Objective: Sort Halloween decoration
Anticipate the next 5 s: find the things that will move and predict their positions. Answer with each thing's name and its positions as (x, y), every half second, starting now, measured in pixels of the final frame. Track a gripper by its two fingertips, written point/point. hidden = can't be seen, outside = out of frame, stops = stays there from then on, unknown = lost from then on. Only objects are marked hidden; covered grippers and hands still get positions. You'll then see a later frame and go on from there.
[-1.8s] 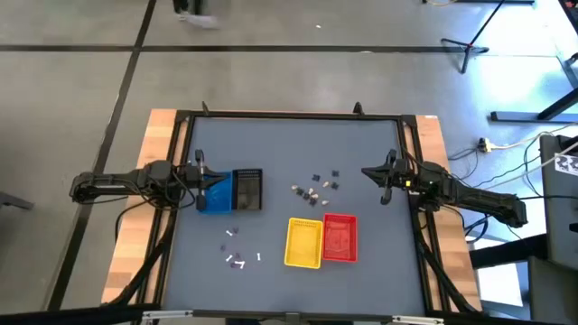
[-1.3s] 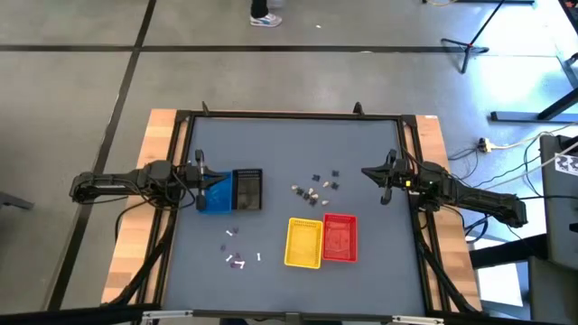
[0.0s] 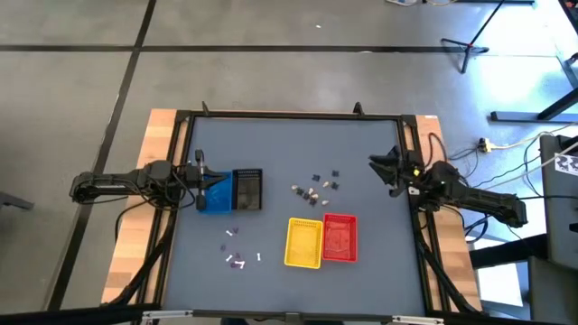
robot's right gripper: (369, 163)/(369, 157) (357, 158)/(358, 149) (336, 173)/(339, 165) (336, 181)/(338, 172) (333, 180)/(335, 171) (335, 179)/(337, 170) (335, 178)/(339, 170) (335, 178)/(338, 171) (336, 177)/(338, 174) (335, 177)/(336, 174) (326, 174)/(327, 171)

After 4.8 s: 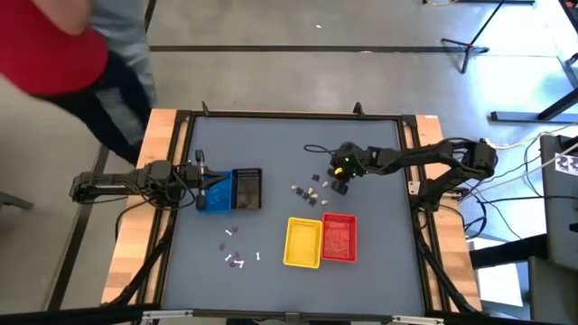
robot's left gripper: (229, 178)/(229, 178) (229, 178)/(229, 178) (229, 178)/(229, 178) (229, 178)/(229, 178) (229, 177)/(229, 177) (225, 174)/(224, 179) (226, 189)/(222, 197) (226, 210)/(222, 219) (217, 238)/(214, 245) (212, 247)/(212, 253) (217, 248)/(219, 254)
robot's right gripper: (330, 174)/(332, 171) (318, 181)/(318, 178) (326, 229)/(326, 225) (335, 246)/(334, 241) (341, 244)/(340, 234) (341, 244)/(340, 233) (341, 244)/(340, 233) (339, 244)/(341, 233) (337, 241)/(339, 231) (333, 242)/(335, 232) (332, 241)/(334, 231)

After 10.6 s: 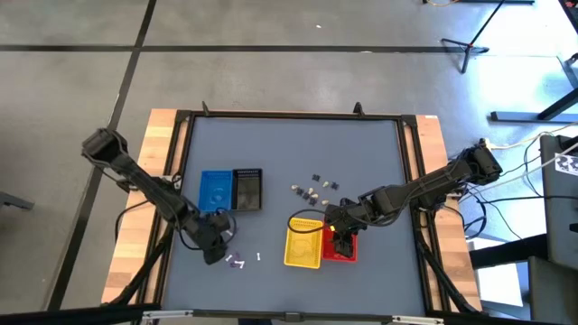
robot's left gripper: (227, 249)/(227, 249) (241, 229)/(241, 229) (253, 193)/(253, 193) (253, 184)/(253, 185) (252, 180)/(255, 185) stops
robot's right gripper: (330, 242)/(331, 231) (330, 242)/(331, 231) (323, 226)/(327, 216) (322, 199)/(327, 190) (327, 187)/(331, 177) (325, 189)/(325, 179) (324, 189)/(324, 179) (326, 190)/(325, 181) (326, 189)/(326, 185) (324, 185)/(324, 182) (307, 201)/(306, 198)

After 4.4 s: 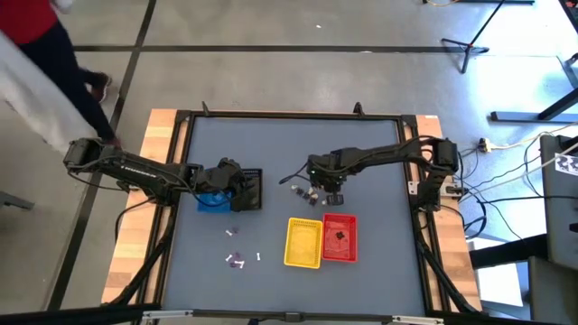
small white bone: (238, 263) (238, 263) (238, 263) (238, 263) (238, 263) (238, 263) (238, 263) (238, 263) (239, 264) (281, 291) (288, 311)
robot's left gripper: (253, 180)/(255, 185) (255, 180)/(257, 185) (257, 207)/(257, 213) (249, 230)/(247, 236) (237, 250)/(234, 256) (231, 262)/(228, 268) (234, 263)/(231, 269) (236, 264)/(234, 270) (235, 266)/(234, 269) (233, 269)/(233, 269) (240, 264)/(240, 264)
robot's right gripper: (327, 187)/(326, 184) (310, 195)/(309, 191) (308, 227)/(306, 224) (310, 240)/(308, 236) (310, 241)/(307, 236) (311, 241)/(306, 231) stops

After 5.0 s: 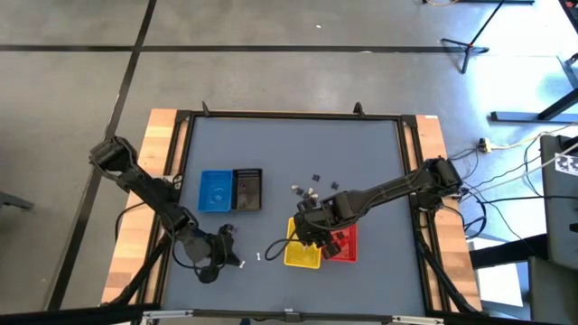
robot's left gripper: (240, 264)/(240, 264) (254, 241)/(254, 241) (257, 207)/(257, 207) (250, 192)/(250, 192) stops
robot's right gripper: (310, 240)/(305, 231) (310, 240)/(305, 231) (311, 240)/(306, 231) (309, 233)/(305, 223) (315, 211)/(312, 201) (323, 190)/(321, 180) (312, 196)/(311, 187) (314, 199)/(313, 190) stops

